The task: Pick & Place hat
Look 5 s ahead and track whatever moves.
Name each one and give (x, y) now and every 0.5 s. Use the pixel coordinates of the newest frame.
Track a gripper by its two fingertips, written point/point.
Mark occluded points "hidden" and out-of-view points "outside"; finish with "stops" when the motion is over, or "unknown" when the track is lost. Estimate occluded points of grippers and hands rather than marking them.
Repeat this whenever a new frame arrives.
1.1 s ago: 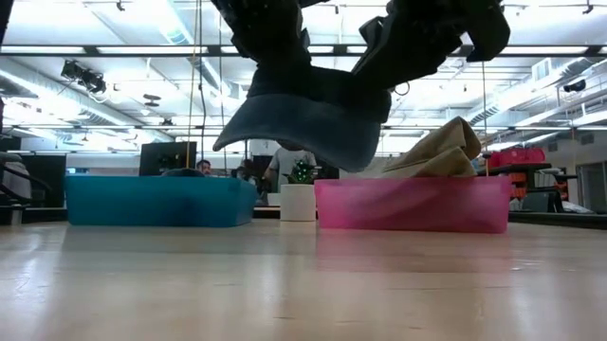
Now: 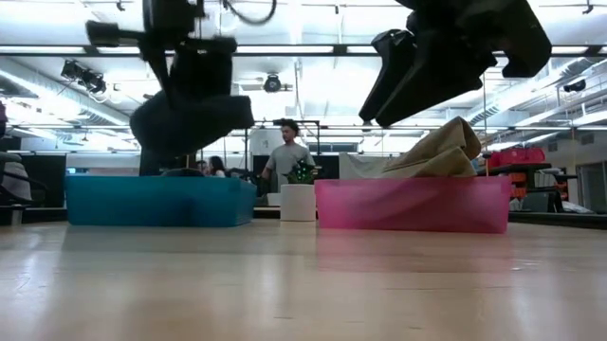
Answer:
dark baseball cap: (190, 112) (188, 156) (183, 179) (182, 185) stops
robot's left gripper: (176, 106)/(175, 106) (181, 152)/(179, 152) (161, 181)/(157, 180) (173, 187)/(165, 185) (171, 185)/(156, 183) (191, 130)/(187, 131) (174, 148)/(183, 153) (188, 129)/(198, 132) (209, 77)/(217, 72) (195, 82)/(198, 71) (176, 89)/(174, 79)
robot's right gripper: (379, 121)/(364, 117) (364, 136)/(354, 130) (366, 141)/(356, 135) (371, 145)/(361, 139) (371, 145)/(360, 139) (371, 145)/(360, 138) (364, 141)/(360, 133) (397, 93)/(397, 93) (436, 58)/(436, 58) (474, 62)/(474, 62) (475, 77)/(475, 77)

